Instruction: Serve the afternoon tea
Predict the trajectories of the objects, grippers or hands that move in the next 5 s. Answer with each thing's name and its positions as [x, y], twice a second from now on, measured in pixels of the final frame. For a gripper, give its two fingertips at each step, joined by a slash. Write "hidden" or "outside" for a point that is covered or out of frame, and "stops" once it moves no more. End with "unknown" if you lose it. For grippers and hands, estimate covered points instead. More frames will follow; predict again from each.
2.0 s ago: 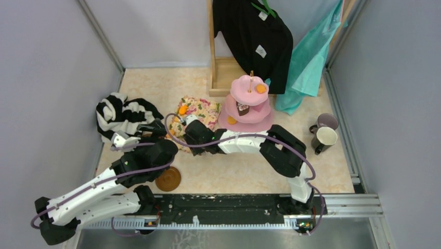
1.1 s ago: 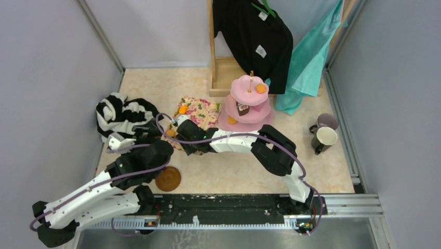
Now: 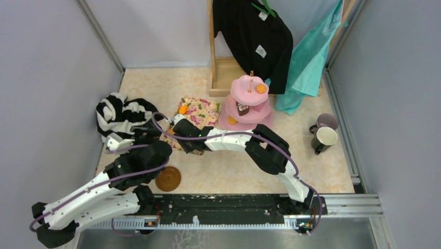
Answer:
round orange cookie: [171, 131] [177, 129] [184, 126] [196, 112] [212, 96] [227, 85] [237, 80] [239, 82] [240, 84] stops
pink tongs: [178, 137] [185, 135] [193, 132] [205, 121] [221, 107] [234, 98] [243, 94] [245, 95] stops
robot's left gripper: [144, 135]/[152, 119] [143, 135]/[152, 119] [144, 135]/[153, 119] [148, 134]/[159, 119] [156, 124]/[172, 112] [162, 115]/[179, 107] stops
robot's right gripper: [185, 148]/[189, 144] [191, 147]/[195, 143] [198, 144]/[202, 141] [206, 130]/[211, 127] [221, 120]/[227, 117] [237, 109]/[243, 107] [243, 105]/[249, 104] stops

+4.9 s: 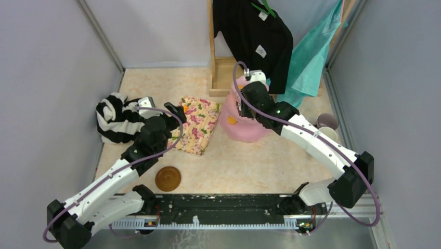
pink tongs: [246, 98] [246, 98] [247, 98] [248, 99] [249, 100] [249, 100] [250, 101] [251, 102] [253, 104] [247, 105] [219, 109]
robot's left gripper: [164, 114]/[181, 106] [165, 114]/[181, 106] [165, 114]/[181, 106] [165, 114]/[181, 106] [165, 114]/[181, 106] [165, 114]/[181, 106] [166, 114]/[182, 106] [167, 115]/[183, 107] [165, 116]/[181, 108] [158, 116]/[173, 105] [146, 121]/[158, 107]
robot's right gripper: [244, 107]/[251, 106] [244, 107]/[251, 106] [244, 106]/[252, 105] [245, 105]/[252, 104] [246, 104]/[253, 104] [246, 104]/[253, 104] [247, 103]/[254, 103] [249, 106]/[255, 105] [252, 109]/[257, 109] [249, 109]/[253, 108] [218, 112]/[222, 111]

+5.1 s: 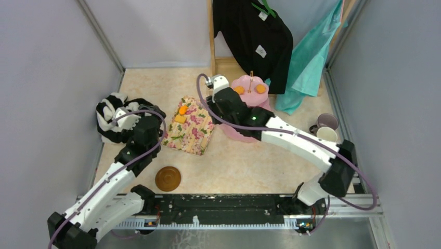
pink tongs: [210, 107] [204, 102] [197, 97] [195, 92] [196, 94] [195, 103] [194, 105] [193, 108] [193, 112] stops
robot's left gripper: [144, 122]/[155, 106] [151, 126]/[160, 111] [159, 124]/[167, 110] [159, 120]/[166, 106] [159, 118]/[165, 104] [158, 119]/[164, 105] [157, 120]/[163, 106] [156, 122]/[162, 107] [155, 125]/[161, 110] stops
robot's right gripper: [210, 112]/[214, 110] [198, 110]/[201, 108] [196, 101]/[199, 99] [194, 92]/[197, 91] [197, 97]/[200, 96] [197, 108]/[199, 107] [194, 113]/[196, 112] [196, 114]/[198, 113] [195, 117]/[199, 115] [195, 125]/[199, 123] [194, 125]/[199, 123]

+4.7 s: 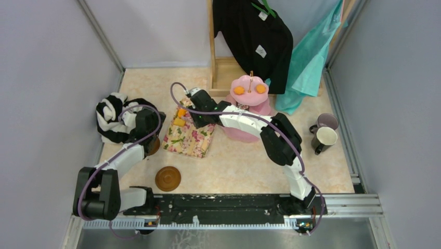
orange fish-shaped pastry: [182, 113] [182, 112] [182, 112] [182, 111] [183, 113] [185, 115] [203, 118] [223, 121] [239, 127] [250, 131] [252, 127]
pink tongs: [192, 116] [192, 116] [191, 115] [191, 115] [193, 117] [195, 119] [212, 125] [233, 132] [248, 139] [257, 143] [259, 140]
robot's right gripper: [195, 125]/[199, 123] [193, 125]/[198, 123] [191, 123]/[196, 121] [191, 124]/[195, 122] [195, 126]/[199, 124] [195, 126]/[199, 124] [212, 131]/[216, 129] [234, 136]/[238, 135] [246, 142]/[251, 141] [254, 145]/[259, 145] [255, 142]/[260, 141]

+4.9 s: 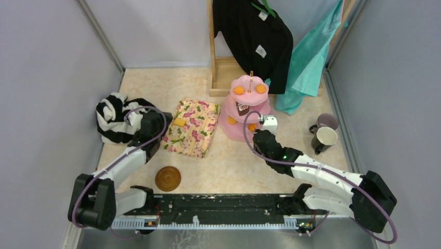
pink tongs: [260, 140] [257, 140] [259, 140] [260, 140] [253, 142] [232, 140] [202, 134] [194, 132] [194, 130] stops
robot's left gripper: [162, 128]/[169, 113] [162, 128]/[169, 114] [162, 128]/[169, 114] [161, 127]/[168, 113] [159, 126]/[166, 112] [158, 128]/[165, 113] [157, 130]/[164, 115] [154, 133]/[161, 118] stops
robot's right gripper: [255, 141]/[260, 141] [253, 144]/[260, 143] [254, 142]/[261, 142] [256, 142]/[261, 141] [248, 141]/[253, 140] [229, 141]/[234, 139] [200, 134]/[205, 130] [192, 135]/[196, 131] [194, 133]/[198, 129] [194, 129]/[199, 125] [193, 129]/[196, 126]

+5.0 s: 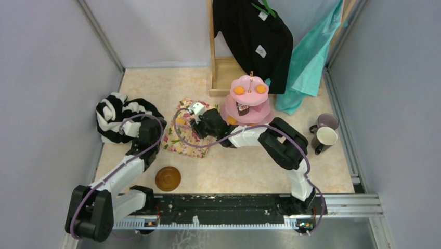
yellow rectangular biscuit: [181, 121] [183, 121] [193, 122] [214, 119] [245, 126] [260, 123] [267, 120] [267, 119] hidden hidden hidden
pink tongs: [192, 127] [195, 127] [204, 129] [226, 129] [252, 137] [264, 135] [269, 134] [267, 131] [266, 130] stops
robot's right gripper: [193, 129]/[196, 126] [195, 128]/[198, 125] [200, 127]/[203, 124] [223, 128]/[227, 126] [248, 136]/[252, 135] [262, 134]/[267, 134] [267, 130]/[272, 131] [266, 128]/[270, 128] [265, 126]/[269, 127] stops

